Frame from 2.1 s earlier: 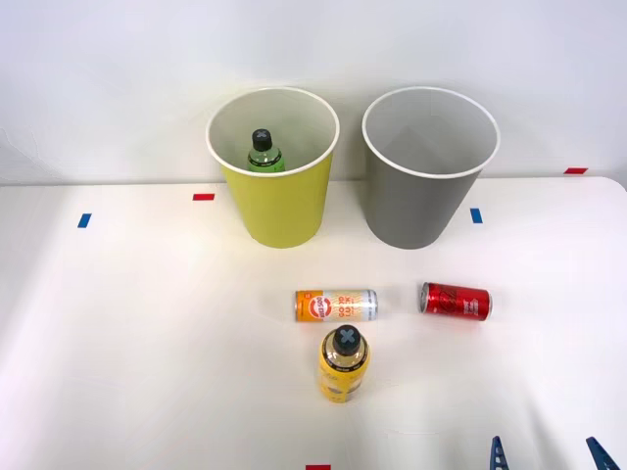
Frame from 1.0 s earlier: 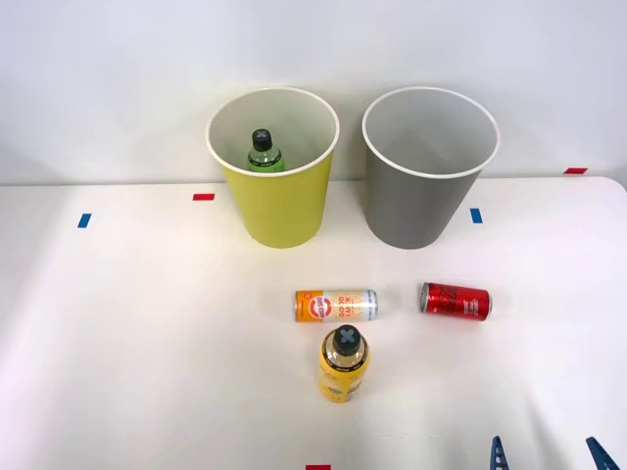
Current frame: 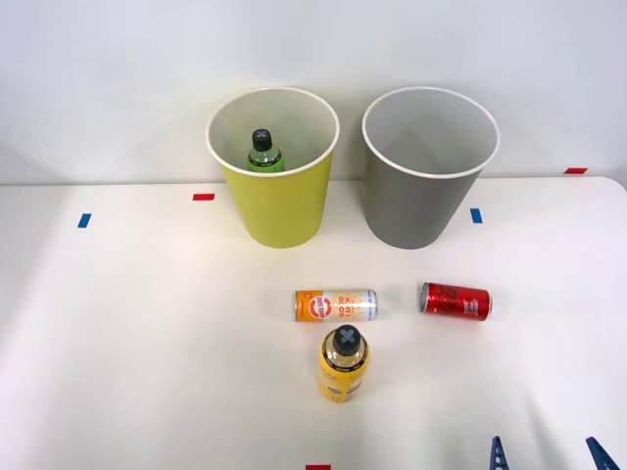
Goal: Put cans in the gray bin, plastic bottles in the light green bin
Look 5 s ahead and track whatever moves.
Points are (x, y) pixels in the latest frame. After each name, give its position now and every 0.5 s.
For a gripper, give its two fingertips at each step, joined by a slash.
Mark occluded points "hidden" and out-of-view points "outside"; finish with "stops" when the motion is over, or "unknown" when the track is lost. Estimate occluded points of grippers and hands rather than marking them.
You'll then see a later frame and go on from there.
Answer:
robot's right gripper: (502, 443)/(588, 444) (501, 443)/(588, 444) (504, 445)/(590, 447) (518, 404)/(598, 409) (537, 381)/(610, 400) (537, 370)/(597, 400) (535, 327)/(577, 375) (521, 307)/(547, 357) (502, 287)/(512, 340) (489, 274)/(501, 338) (476, 277)/(479, 339)

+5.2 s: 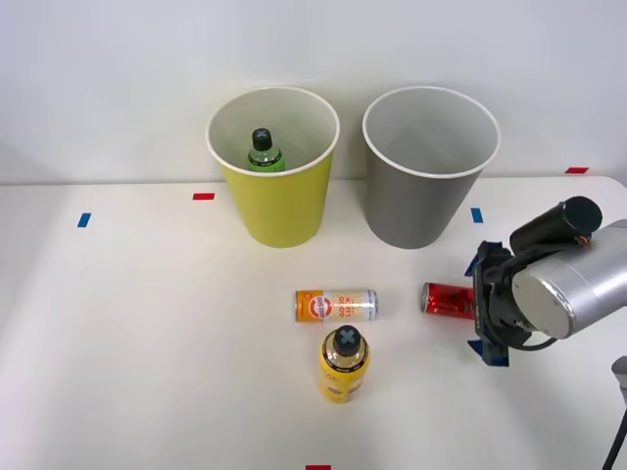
red cola can: (456, 301) (456, 301) (456, 301) (456, 301) (455, 304) (461, 309) (482, 306) (509, 307) (561, 322) (553, 299) (525, 228)
robot's right gripper: (470, 278)/(472, 339) (462, 279)/(464, 340) (458, 280)/(460, 338) (458, 282)/(461, 340) (456, 292)/(459, 334) (457, 314)/(457, 316) (471, 308)/(472, 309) (508, 292)/(509, 292) (558, 311)/(560, 311) (555, 299)/(556, 300) (514, 208)/(515, 208)

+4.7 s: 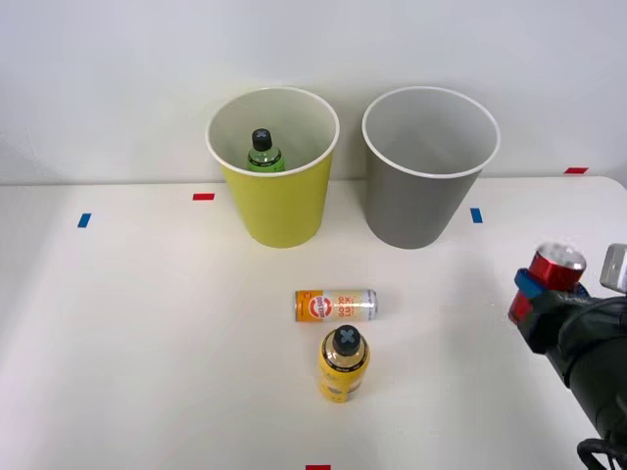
red cola can: (546, 288) (515, 199) (495, 141) (477, 85) (461, 65) (441, 95) hidden hidden hidden hidden hidden
robot's right gripper: (540, 275)/(542, 275) (505, 182)/(506, 182) (491, 61)/(493, 61) (467, 41)/(468, 41) (456, 50)/(457, 50) (434, 60)/(446, 59) (401, 62)/(467, 58) (394, 73)/(461, 65) (405, 120)/(469, 103) (440, 191)/(504, 180) (468, 267)/(528, 268)

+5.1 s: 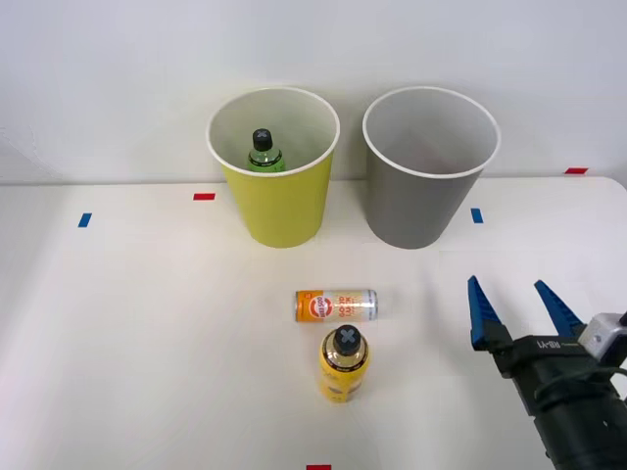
robot's right gripper: (472, 275)/(533, 278) (499, 308)/(562, 317) (506, 323)/(568, 335) (493, 342)/(564, 345) (480, 380)/(553, 387) (495, 400)/(570, 412) (503, 410)/(587, 423) (498, 412)/(580, 425) stops

